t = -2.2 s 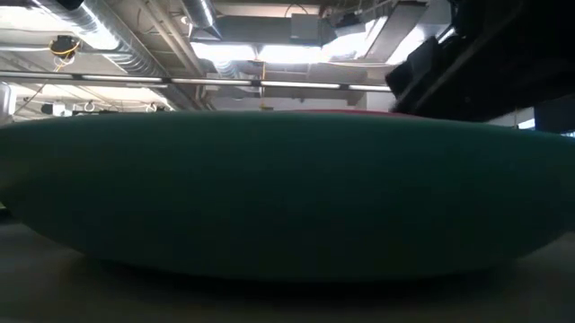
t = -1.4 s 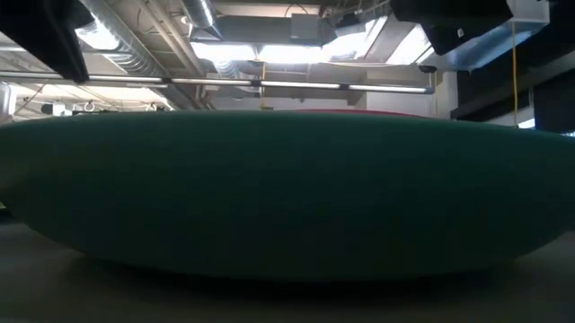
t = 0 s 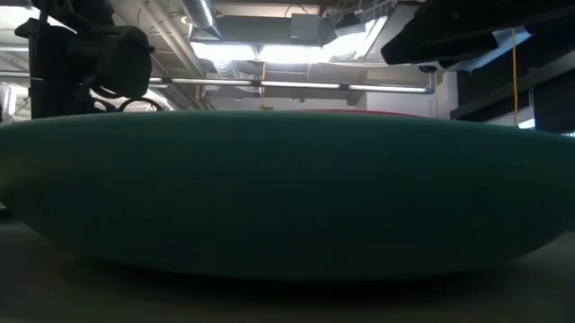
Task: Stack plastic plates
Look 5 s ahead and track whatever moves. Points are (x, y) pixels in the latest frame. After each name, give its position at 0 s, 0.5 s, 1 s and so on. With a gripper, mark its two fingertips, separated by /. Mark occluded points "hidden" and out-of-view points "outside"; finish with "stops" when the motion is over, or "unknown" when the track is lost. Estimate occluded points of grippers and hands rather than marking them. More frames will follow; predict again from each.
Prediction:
transparent yellow plate: hidden hidden hidden (217, 61) (248, 55) (269, 77) (272, 107) hidden hidden hidden hidden
robot's left gripper: (65, 201)/(65, 211) (73, 208)/(73, 208) (125, 147)/(125, 147) (178, 26)/(178, 25) outside (224, 53)/(223, 52) (221, 64)/(212, 57) (220, 64)/(200, 48) (205, 4)/outside (257, 23)/(252, 0) (259, 24)/(254, 7)
robot's right gripper: (397, 40)/(380, 56) (398, 47)/(381, 62) (415, 13)/(394, 34) (458, 24)/(435, 41) (467, 65)/(450, 74) (467, 66)/(450, 74) (467, 66)/(450, 74) (467, 65)/(450, 75) (463, 83)/(450, 87) (450, 119)/(449, 114) (427, 130)/(432, 125)

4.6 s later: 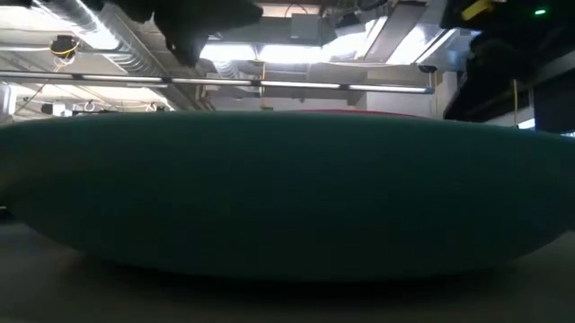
transparent orange plate: hidden hidden hidden hidden hidden hidden hidden (331, 72) (319, 90) hidden hidden
robot's left gripper: (259, 13)/outside (257, 30)/(252, 14) (240, 63)/(233, 50) (241, 72)/(235, 61) (243, 74)/(238, 63) (242, 74)/(237, 64) (240, 75)/(234, 66) (226, 62)/(217, 48) outside (211, 33)/(208, 21) (196, 135)/(200, 139)
robot's right gripper: (443, 113)/(445, 109) (427, 137)/(433, 132) (386, 153)/(395, 150) (385, 195)/(392, 191) (387, 203)/(391, 200) (381, 199)/(381, 199) (350, 159)/(350, 159) (349, 63)/(349, 63) (352, 44)/(352, 44) (359, 48)/(337, 67) (397, 48)/(360, 69)

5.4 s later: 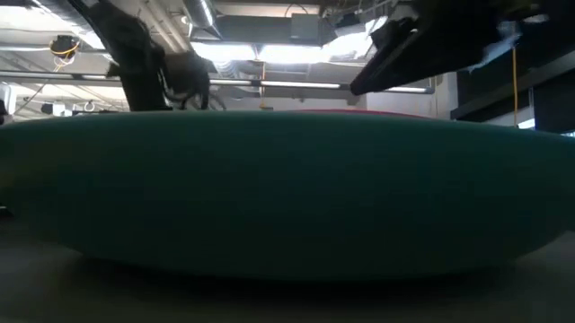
transparent pink plate: hidden hidden hidden hidden hidden (273, 52) (281, 83) (288, 115) hidden hidden hidden
robot's left gripper: (173, 173)/(180, 180) (158, 193)/(164, 201) (166, 200)/(167, 200) (199, 193)/(199, 193) (251, 137)/(251, 137) (256, 15)/(256, 14) (245, 49)/(245, 49) (254, 61)/(242, 48) (237, 24)/(225, 11) (219, 80)/(213, 74) (197, 96)/(195, 92)
robot's right gripper: (367, 85)/(351, 88) (351, 116)/(342, 116) (347, 113)/(340, 114) (380, 122)/(370, 127) (465, 152)/(447, 155) (562, 137)/(521, 149) outside/(539, 151) outside/(538, 153) (540, 162)/(492, 165) (441, 124)/(423, 127) (403, 122)/(398, 126)

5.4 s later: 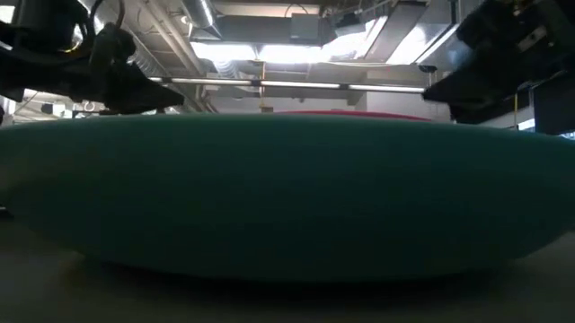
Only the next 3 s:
robot's left gripper: (184, 99)/(184, 99) (175, 90)/(175, 90) (163, 91)/(163, 91) (158, 91)/(158, 91) stops
robot's right gripper: (422, 92)/(419, 95) (447, 78)/(447, 78) (444, 97)/(444, 97) (443, 90)/(443, 90) (448, 88)/(448, 88) stops

